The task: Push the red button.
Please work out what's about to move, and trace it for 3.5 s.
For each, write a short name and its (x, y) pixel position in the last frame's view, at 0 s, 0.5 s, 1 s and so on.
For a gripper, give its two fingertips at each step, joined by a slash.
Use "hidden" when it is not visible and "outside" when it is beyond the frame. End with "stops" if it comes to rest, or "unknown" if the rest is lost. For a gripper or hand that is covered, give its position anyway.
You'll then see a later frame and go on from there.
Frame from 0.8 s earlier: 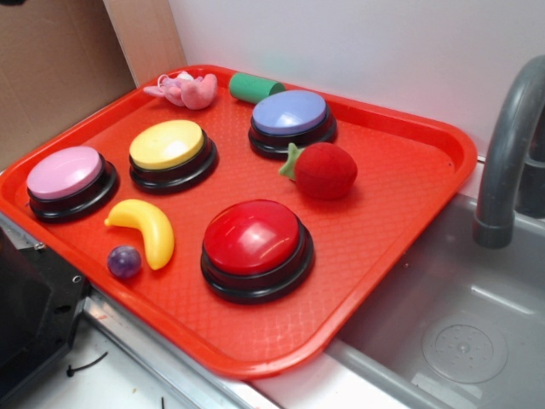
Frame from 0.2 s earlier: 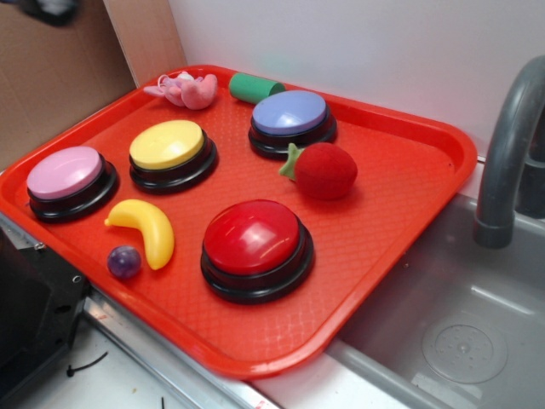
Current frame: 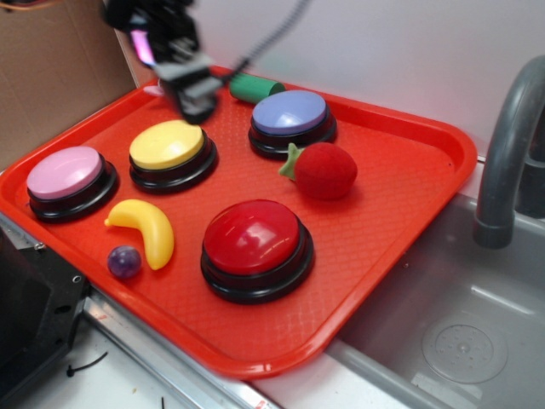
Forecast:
robot's right gripper: (178, 87)/(207, 129) (294, 189)/(279, 257) (273, 218)/(256, 280) (291, 230)/(275, 289) (265, 180)/(252, 238) (238, 146)/(228, 203) (204, 114)/(200, 166) (173, 79)/(178, 125)

